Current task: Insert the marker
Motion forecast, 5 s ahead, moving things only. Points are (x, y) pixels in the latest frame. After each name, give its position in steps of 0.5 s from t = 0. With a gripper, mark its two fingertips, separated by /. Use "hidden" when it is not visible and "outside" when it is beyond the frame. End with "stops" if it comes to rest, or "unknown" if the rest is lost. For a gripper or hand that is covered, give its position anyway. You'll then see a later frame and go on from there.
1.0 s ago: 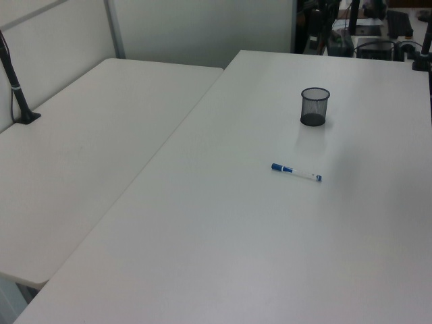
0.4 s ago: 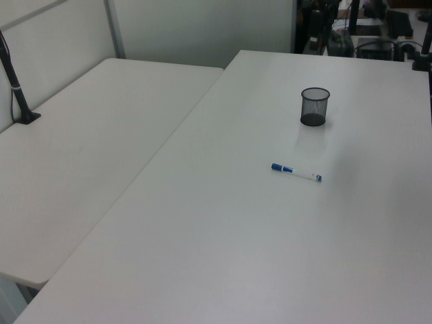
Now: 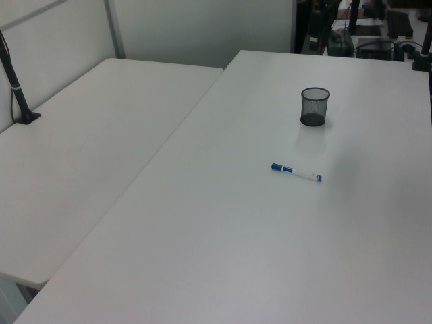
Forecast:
blue and white marker: (296, 172) (296, 172) (296, 172) (296, 172) (296, 172) (296, 172) (296, 171) (296, 168) (290, 119) (307, 69) (311, 61)
gripper: (325, 39)/(313, 50) (326, 41)/(316, 52) (323, 54)/(320, 66) (309, 82)/(303, 96) (294, 117)/(283, 133) (287, 142)/(276, 161) (284, 158)/(276, 172) (280, 163)/(278, 167) (274, 109)/(271, 112) (292, 56)/(289, 58) (298, 46)/(295, 48)

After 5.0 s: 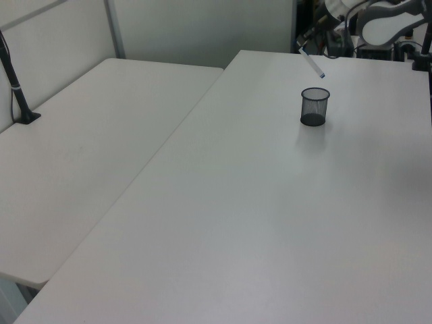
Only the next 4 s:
blue and white marker: (311, 61) (312, 75) (310, 85) (312, 98) (313, 101) stops
gripper: (298, 46)/(295, 48) (302, 62)/(300, 64) (299, 70)/(297, 72) (305, 65)/(298, 72) (311, 55)/(297, 66) (309, 45)/(295, 58) (315, 46)/(297, 58) (325, 47)/(309, 59) (321, 50)/(311, 63)

